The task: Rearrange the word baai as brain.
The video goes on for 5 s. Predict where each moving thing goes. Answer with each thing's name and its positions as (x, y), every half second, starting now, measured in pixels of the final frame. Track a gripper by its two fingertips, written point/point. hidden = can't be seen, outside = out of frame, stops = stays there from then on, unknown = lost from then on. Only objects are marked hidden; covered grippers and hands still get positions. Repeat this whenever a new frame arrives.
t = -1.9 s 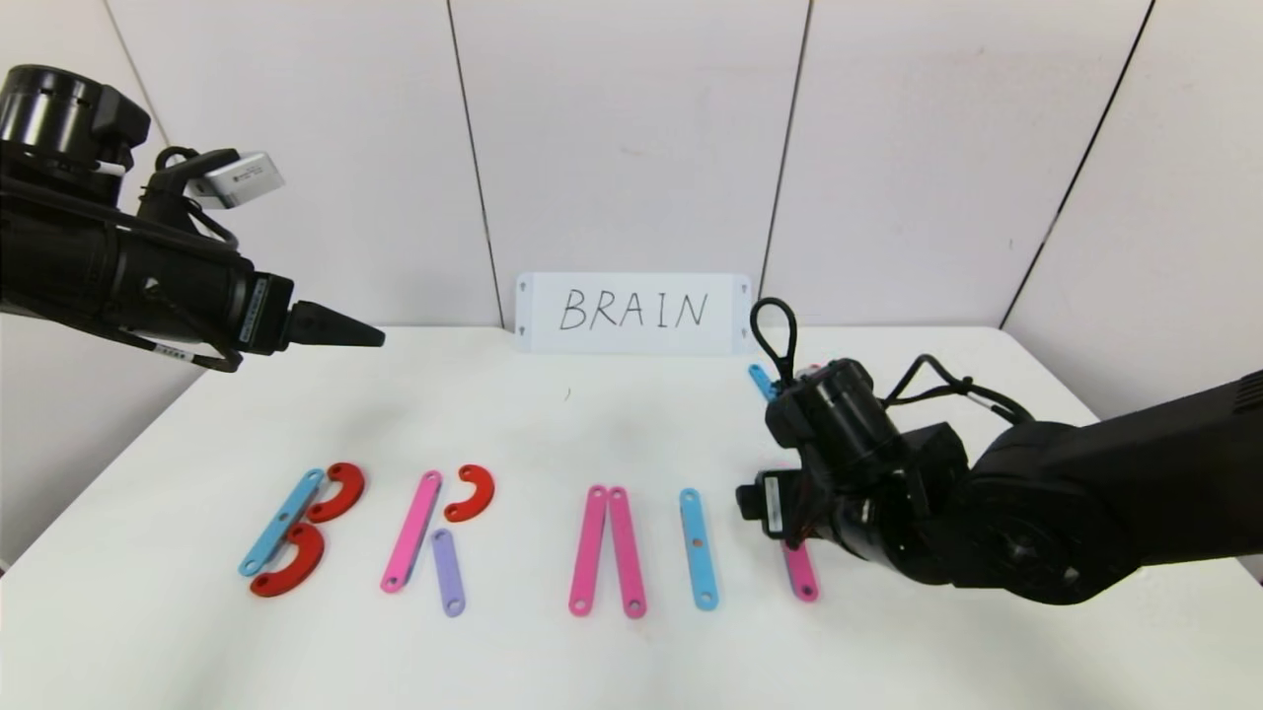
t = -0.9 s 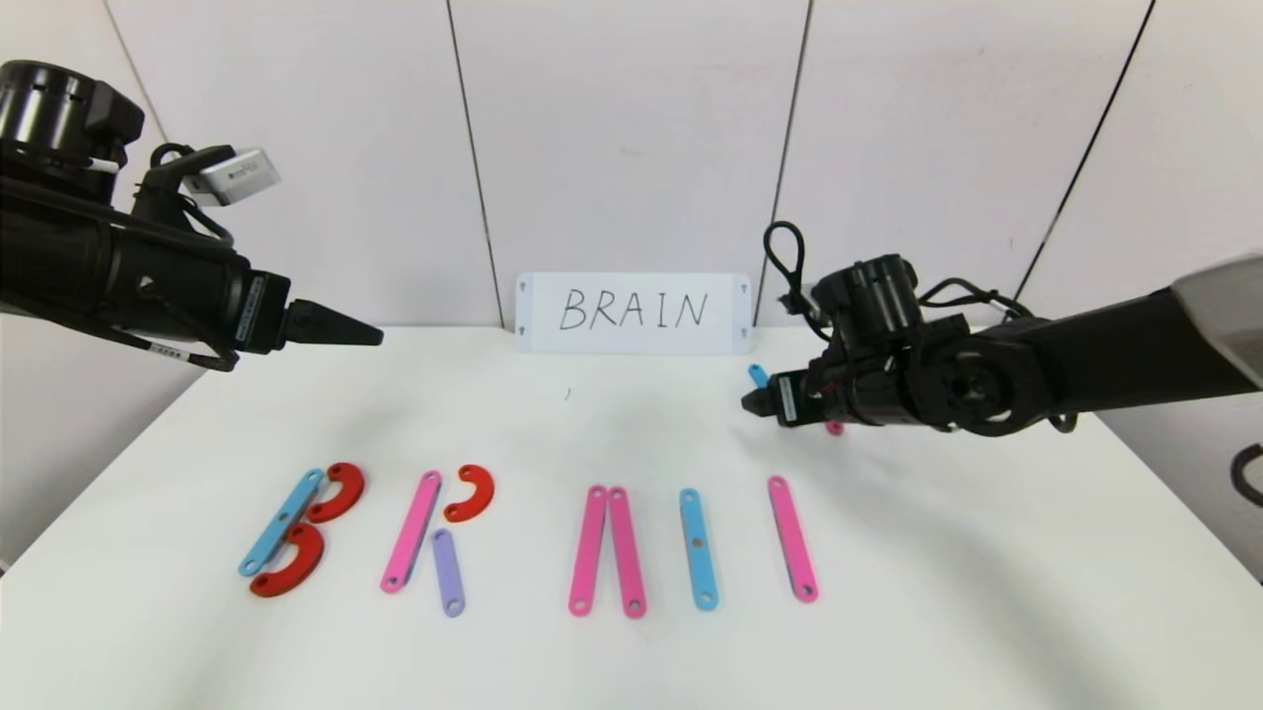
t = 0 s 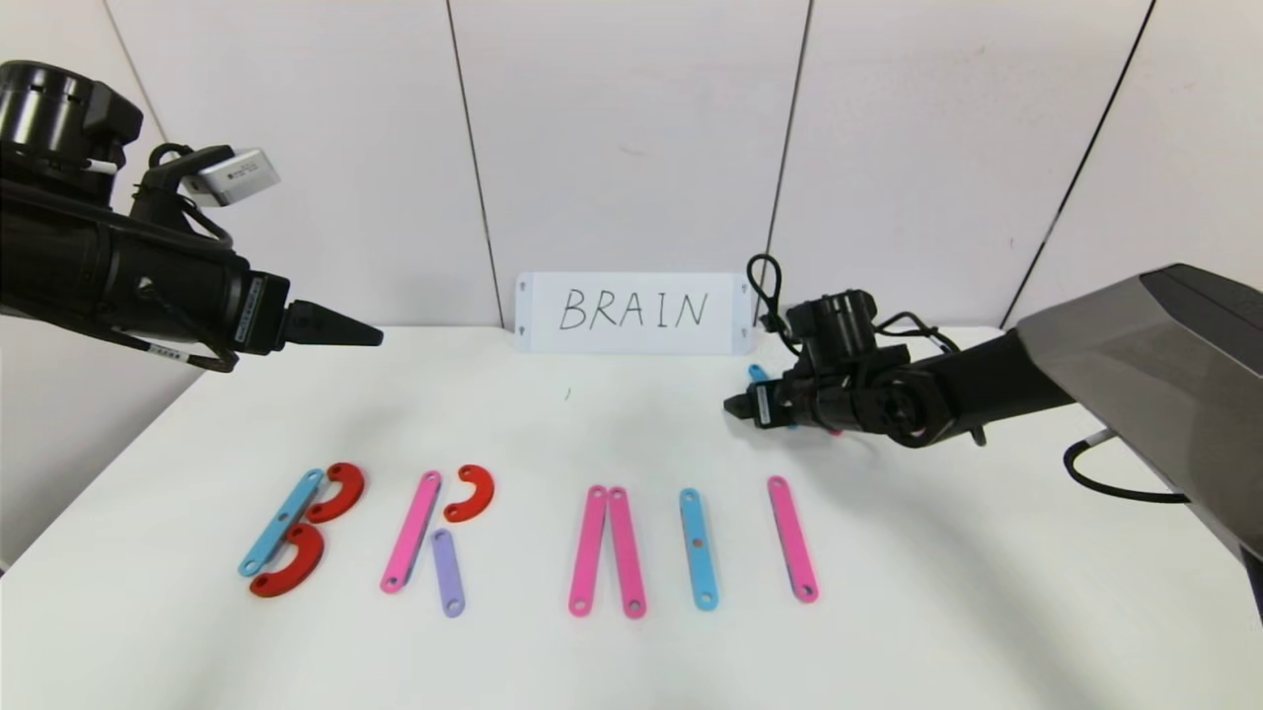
blue plastic strip: (776, 400) (773, 401) (770, 402) (772, 402) (785, 402) (814, 443) (839, 481) (844, 503) (848, 510) stops
robot's right gripper: (735, 405)/(802, 396) (749, 406)/(796, 401) (769, 405)/(779, 403) (770, 405)/(779, 404) (785, 404)/(794, 402) (828, 444)/(836, 441) (850, 491)/(858, 486) (855, 512)/(862, 506) (857, 519)/(865, 514) stops

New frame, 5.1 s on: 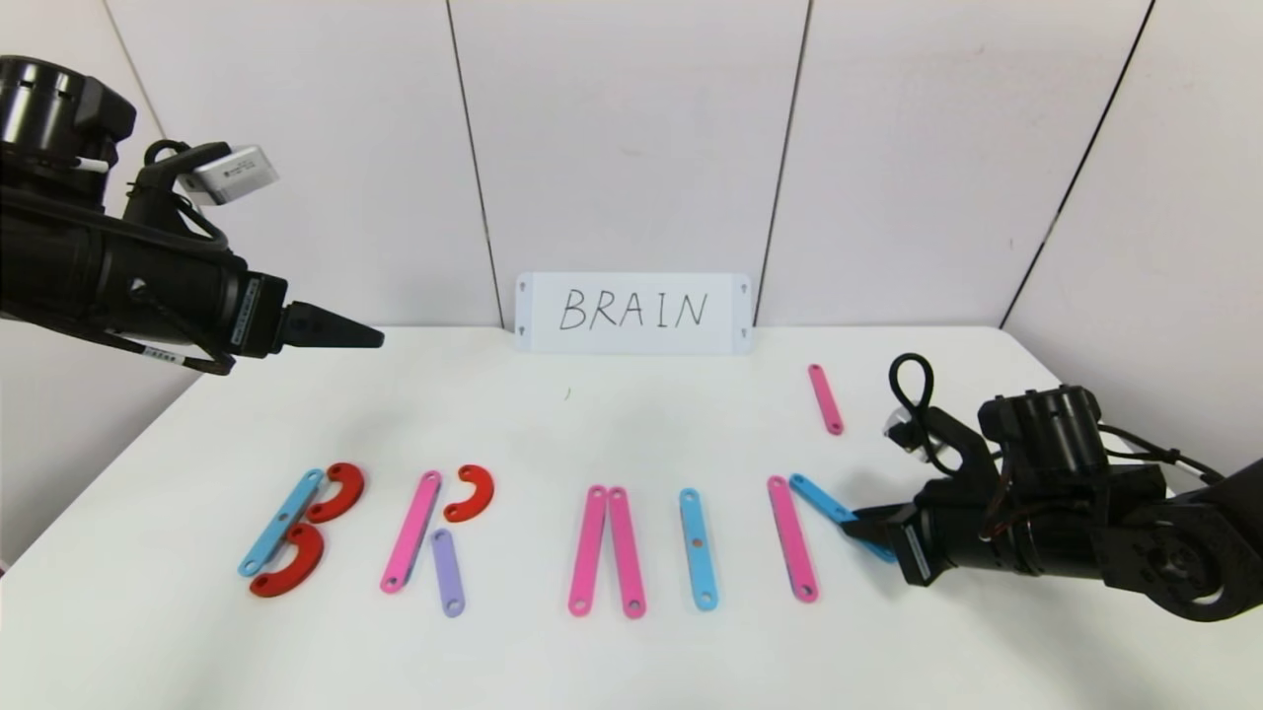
robot's right gripper: (853, 526)/(860, 521) (850, 530)/(861, 522) (835, 538)/(882, 507) (828, 528)/(886, 493) (793, 488)/(859, 463) (792, 430)/(868, 420) (795, 401)/(869, 397) (793, 387)/(866, 384) (788, 392)/(859, 389) (792, 398)/(849, 397) (816, 398)/(826, 398)

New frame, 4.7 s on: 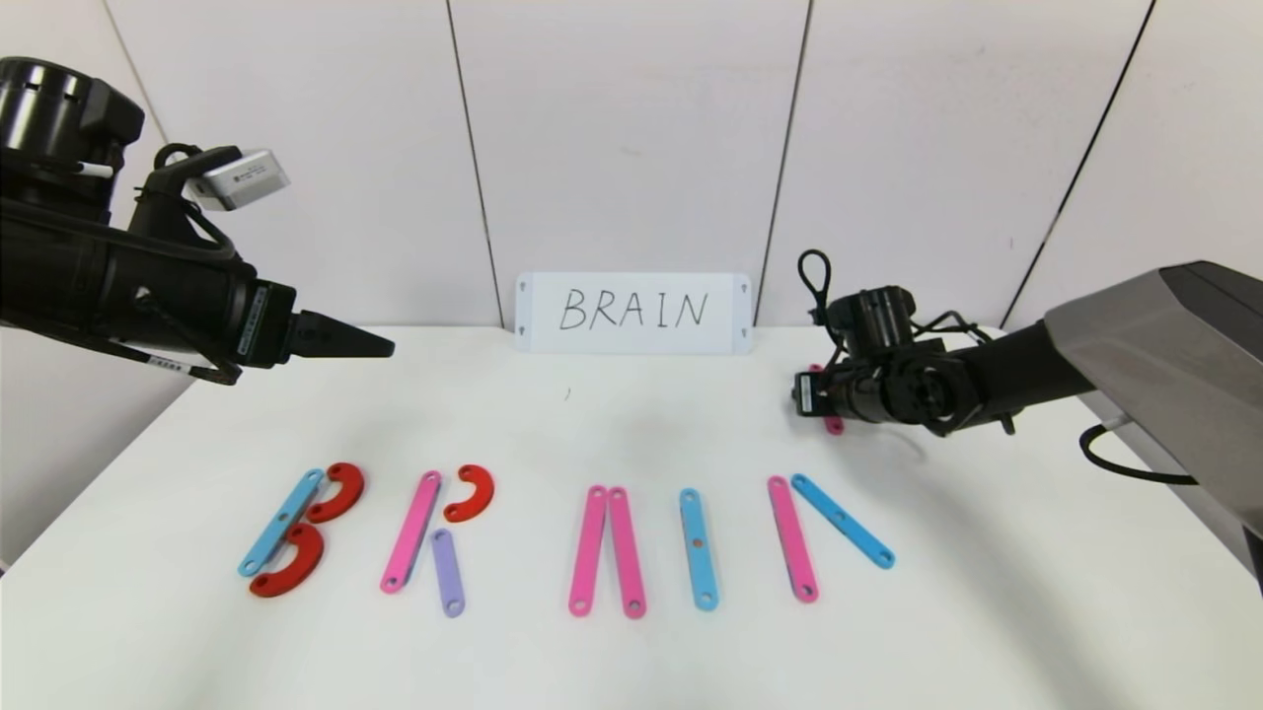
pink plastic strip: (825, 398) (819, 400) (834, 425) (850, 452) (864, 475) (871, 490) (877, 505) (876, 509) stops
robot's right gripper: (804, 398)/(836, 398) (818, 397)/(828, 397) (829, 402)/(839, 402) (853, 444)/(864, 444) (861, 474)/(873, 475) (867, 491)/(879, 492) (872, 498)/(884, 498) (870, 501)/(882, 501) (874, 504)/(886, 504) (869, 505)/(898, 507) (847, 488)/(933, 495)

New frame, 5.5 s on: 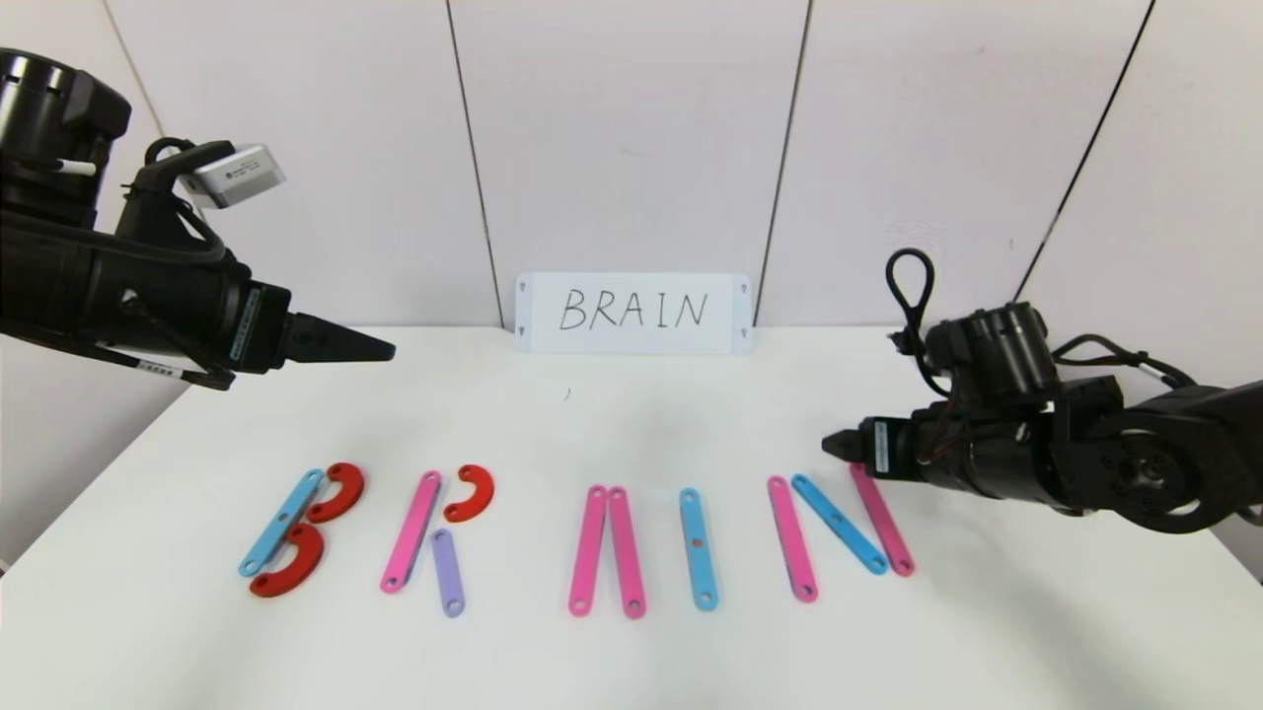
robot's left gripper: (312, 332)/(382, 351) (297, 334)/(369, 354) (216, 392)/(297, 414) (130, 486)/(223, 530) (4, 598)/(118, 681) outside outside outside outside outside outside
robot's right gripper: (834, 444)/(923, 450) (838, 415)/(929, 415) (868, 404)/(966, 404) (956, 434)/(1068, 436) (1088, 480)/(1208, 483) (1259, 528)/outside outside outside outside outside outside

